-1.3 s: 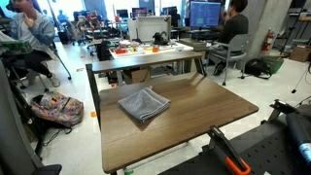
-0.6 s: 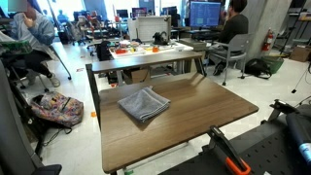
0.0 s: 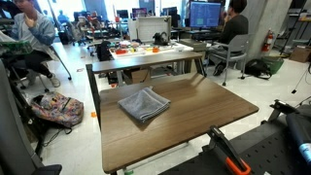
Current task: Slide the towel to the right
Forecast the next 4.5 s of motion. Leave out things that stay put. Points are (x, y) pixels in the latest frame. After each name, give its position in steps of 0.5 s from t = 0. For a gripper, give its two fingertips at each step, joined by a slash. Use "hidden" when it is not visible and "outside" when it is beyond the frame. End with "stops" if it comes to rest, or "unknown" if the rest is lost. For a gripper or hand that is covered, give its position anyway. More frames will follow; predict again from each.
folded gray towel: (144, 104) (144, 104) (144, 104) (144, 104) (145, 103) (145, 103) (146, 103) (157, 99) (171, 93) (186, 89)
gripper: outside (231, 30)/(203, 34) (188, 65)/(163, 70) (159, 81)/(138, 87) (152, 88)/(132, 94) (154, 95)/(135, 101) (156, 98)/(138, 104) (163, 95)/(147, 101) (178, 90)/(163, 95) (197, 85)/(182, 89)

